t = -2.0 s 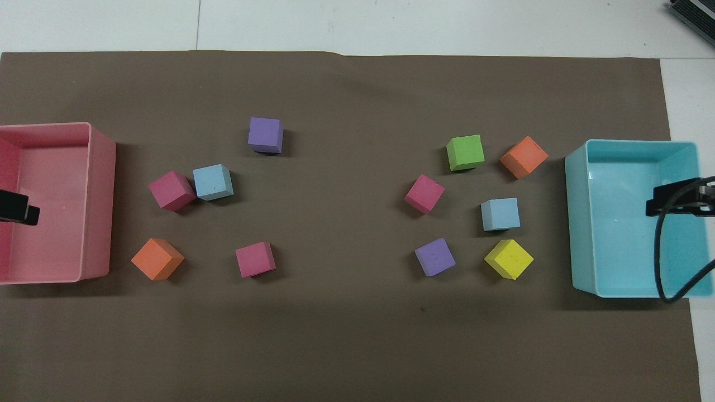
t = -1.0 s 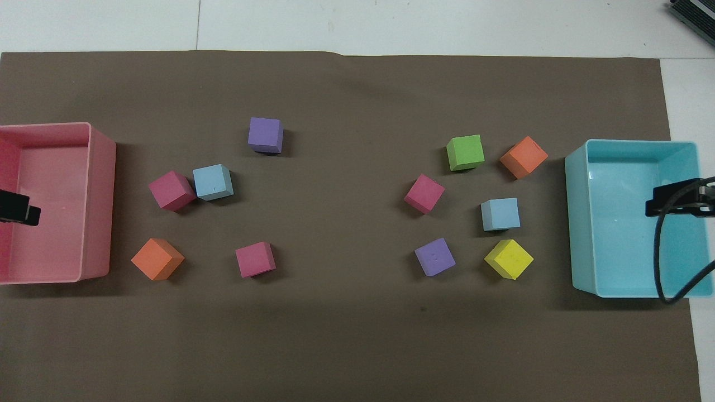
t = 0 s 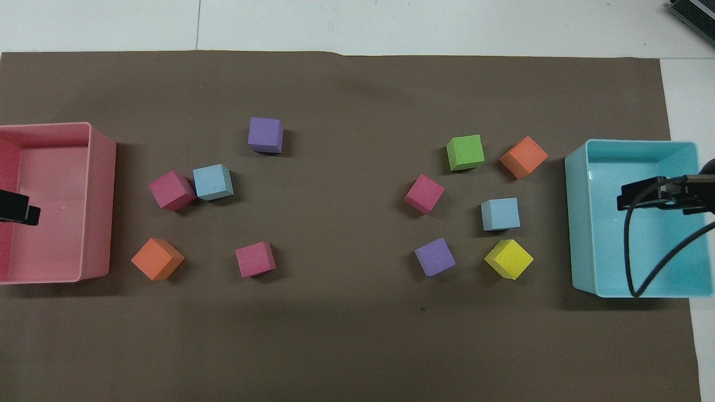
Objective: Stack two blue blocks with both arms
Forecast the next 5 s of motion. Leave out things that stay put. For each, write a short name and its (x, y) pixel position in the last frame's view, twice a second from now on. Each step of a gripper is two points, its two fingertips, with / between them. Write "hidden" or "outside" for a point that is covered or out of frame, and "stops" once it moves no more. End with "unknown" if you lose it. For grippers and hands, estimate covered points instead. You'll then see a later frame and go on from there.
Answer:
light blue block: (500, 214) (500, 214) (500, 214) (500, 214) (500, 214) (500, 214) (500, 214) (502, 213) (497, 207) (461, 205) (416, 208)
robot's right gripper: (685, 208)/(623, 204) (604, 186)/(552, 185) (559, 186)/(515, 188) (532, 199)/(492, 200) (521, 204)/(484, 208) (517, 207)/(479, 211) (513, 210)/(485, 213) (514, 203)/(491, 206) (504, 197)/(478, 196) (472, 201)/(445, 200) (427, 208)/(400, 209)

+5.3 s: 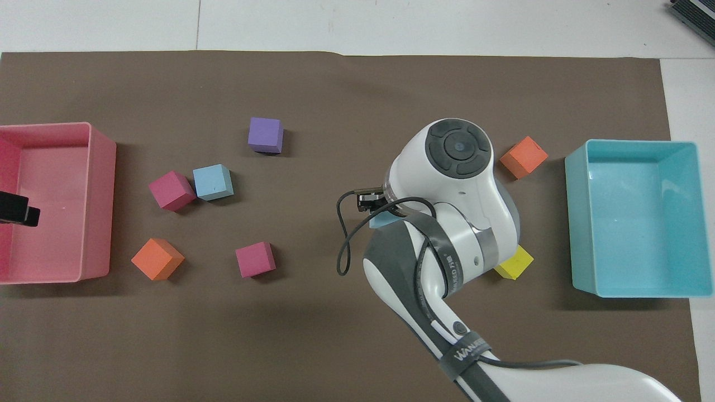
light blue block: (388, 212) (350, 216) (340, 218) (340, 218) (339, 220) hidden hidden (337, 221) stops
robot's left gripper: (31, 217)/outside (31, 217)/outside (30, 217)/outside (30, 218)/outside (30, 218)/outside (30, 220)/outside (31, 220)/outside (32, 220)/outside (52, 206)/outside (150, 183)/(91, 186) (177, 188)/(126, 191)
robot's right gripper: (399, 207)/(372, 207) (356, 212)/(331, 212) (354, 209)/(329, 211) (354, 211)/(329, 213) (353, 215)/(329, 217) (352, 216)/(328, 218) (355, 216)/(316, 220) (373, 192)/(331, 192) (416, 175)/(374, 168) (430, 181)/(401, 177) (400, 197)/(400, 197)

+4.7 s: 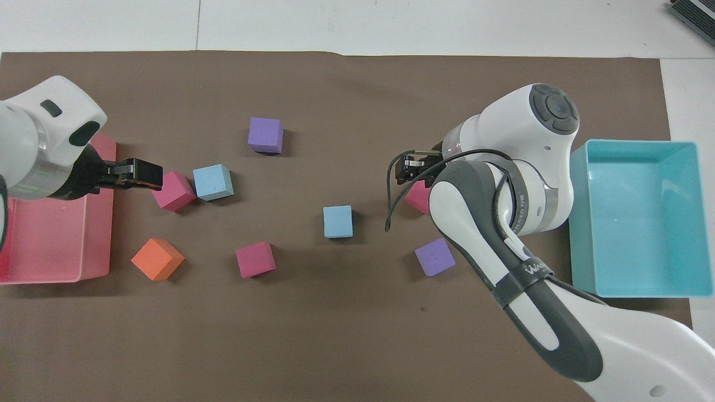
light blue block: (212, 182) (212, 182) (212, 182) (212, 182) (212, 182) (212, 182) (214, 182) (217, 183) (223, 181) (241, 190) (266, 204)
robot's left gripper: (161, 184)/(105, 187) (188, 187)/(138, 191) (224, 171)/(180, 177) (225, 166)/(183, 174) (223, 167)/(183, 176) (227, 170)/(188, 179) (227, 173)/(194, 180) (224, 174)/(201, 179) (232, 172)/(208, 175) (246, 182)/(220, 183) (290, 203)/(263, 205)
robot's right gripper: (418, 186)/(399, 183) (395, 202)/(395, 202) (384, 210)/(384, 210) (379, 207)/(378, 207) (373, 206)/(373, 206) (372, 206)/(371, 206) (369, 209)/(369, 209) (371, 217)/(370, 217) stops

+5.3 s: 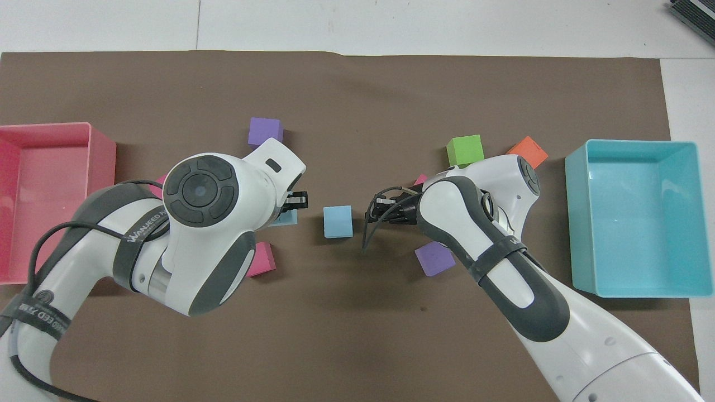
light blue block: (279, 209) (329, 215) (340, 218) stops
robot's left gripper: (312, 203)/(285, 207) (343, 207)/(318, 210) (350, 211)/(325, 214) stops

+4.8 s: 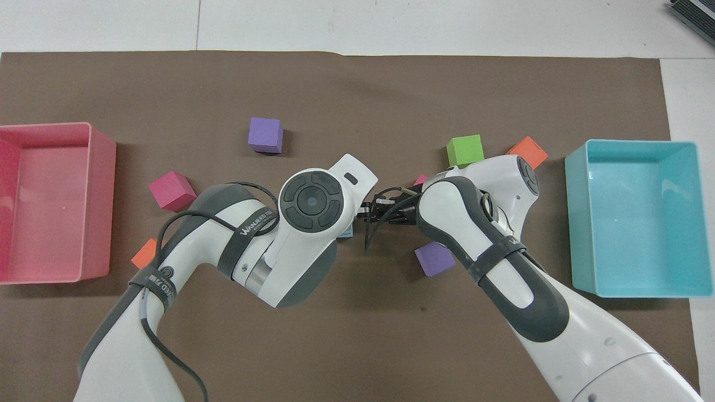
robot's left gripper: (346, 212)/(322, 214) (347, 212)/(322, 214) (351, 213)/(326, 213) (351, 213)/(326, 213) (349, 214)/(324, 214) (349, 213)/(323, 214) (357, 213)/(314, 213) (357, 211)/(313, 211) (314, 208)/(265, 207) (211, 198)/(156, 196) (85, 201)/(21, 196)

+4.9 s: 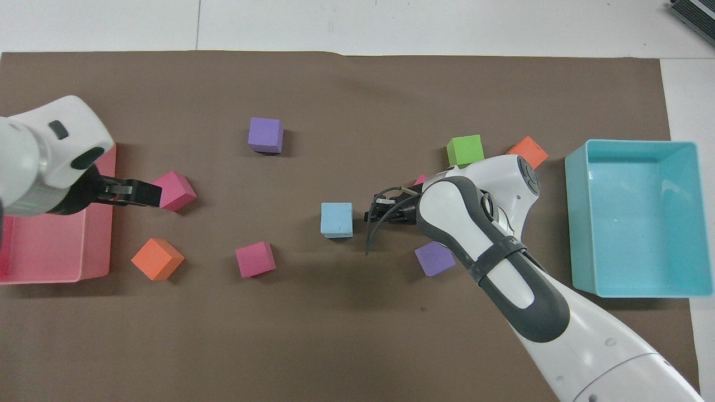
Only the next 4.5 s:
robot's left gripper: (112, 199)/(50, 194) (52, 203)/outside (54, 204)/outside (60, 205)/outside (60, 206)/outside stops
robot's right gripper: (368, 216)/(367, 216) (380, 214)/(361, 206) (405, 204)/(376, 193) (454, 193)/(418, 185) (512, 176)/(469, 175) (599, 170)/(548, 167) (678, 195)/(620, 187) (712, 220)/(649, 210) stops

